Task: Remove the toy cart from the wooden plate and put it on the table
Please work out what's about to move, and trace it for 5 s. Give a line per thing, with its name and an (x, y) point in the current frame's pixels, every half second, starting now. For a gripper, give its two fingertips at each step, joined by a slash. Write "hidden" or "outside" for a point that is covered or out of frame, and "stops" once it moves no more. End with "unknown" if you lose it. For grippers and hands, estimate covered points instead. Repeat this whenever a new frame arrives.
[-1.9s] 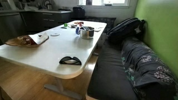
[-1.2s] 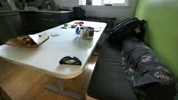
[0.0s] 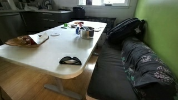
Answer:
black robot gripper: outside outside outside (26, 25)/(35, 24) (21, 26)/(32, 27) (15, 27)/(29, 30) (14, 29)/(29, 31) (15, 30)/(30, 33) (16, 32)/(30, 34) (15, 32)/(30, 35) (15, 33)/(30, 36)

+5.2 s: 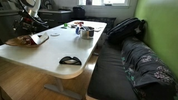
red wooden toy cart: (28, 41) (28, 41) (28, 41) (25, 38) (23, 36) (28, 31) (37, 25) (45, 27) (53, 31) (55, 31) (56, 31)
white paper slip: (38, 38) (38, 38) (39, 38) (36, 39) (33, 40) (32, 40) stops
black robot gripper: (15, 33)/(30, 37) (16, 33)/(30, 37) (20, 37)/(28, 39) (19, 36)/(25, 38) (18, 35)/(22, 37) (25, 30)/(29, 31) (35, 25)/(39, 25) (42, 26)/(46, 26) (50, 30)/(53, 29) (52, 31)/(54, 30) (53, 31)/(55, 30)

